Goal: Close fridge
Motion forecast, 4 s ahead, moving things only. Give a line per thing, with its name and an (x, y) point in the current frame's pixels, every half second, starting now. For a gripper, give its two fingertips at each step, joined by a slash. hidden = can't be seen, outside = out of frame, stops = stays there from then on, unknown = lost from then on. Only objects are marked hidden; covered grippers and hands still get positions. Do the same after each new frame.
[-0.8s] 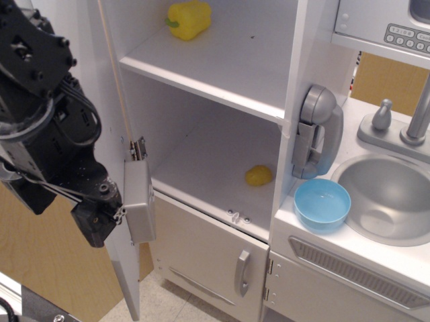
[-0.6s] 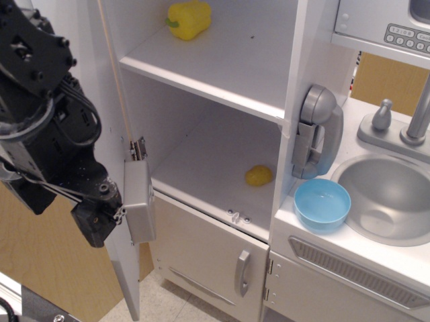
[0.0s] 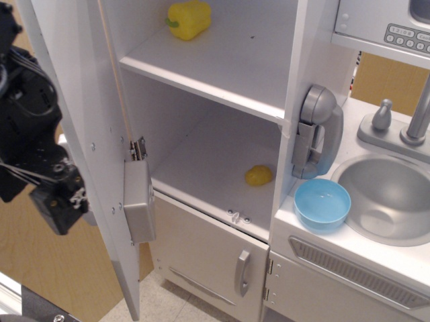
white upper fridge door: (95, 131) (95, 131) (103, 133) (126, 138) (161, 135) (179, 127) (196, 119) (200, 114) (204, 111)
black robot gripper: (7, 202)/(62, 234) (3, 166)/(30, 194) (5, 134)/(30, 157) (27, 112)/(80, 127) (72, 100)/(125, 111) (99, 84)/(151, 93) (126, 68)/(178, 74) (130, 65)/(182, 68) (131, 61)/(183, 63)

